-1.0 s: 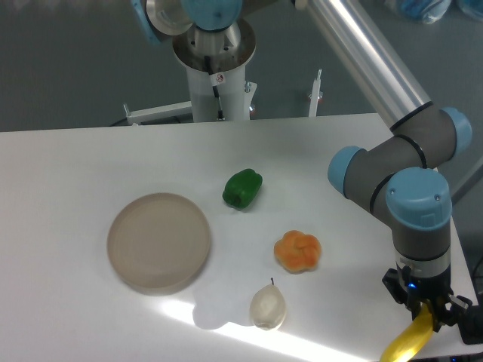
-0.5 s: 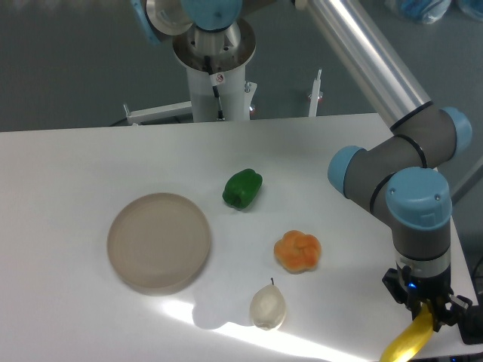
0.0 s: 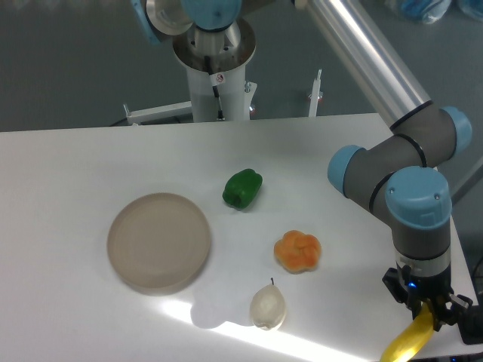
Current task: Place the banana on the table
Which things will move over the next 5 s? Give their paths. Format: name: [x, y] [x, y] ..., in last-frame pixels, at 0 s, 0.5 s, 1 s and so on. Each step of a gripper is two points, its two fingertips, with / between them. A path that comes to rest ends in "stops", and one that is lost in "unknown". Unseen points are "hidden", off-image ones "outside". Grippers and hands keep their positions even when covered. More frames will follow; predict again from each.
yellow banana: [417, 330] [405, 292] [384, 191] [366, 183] [341, 186] [328, 189] [325, 191] [327, 191] stops
gripper: [438, 326]/[422, 318] [424, 290]/[408, 283] [394, 182]/[383, 175] [380, 185]/[370, 179] [349, 190]/[341, 184] [337, 192]/[328, 186] [336, 193]/[327, 187] [339, 193]/[330, 187] [361, 199]/[329, 179] [398, 221]/[359, 201] [416, 243]/[374, 222]

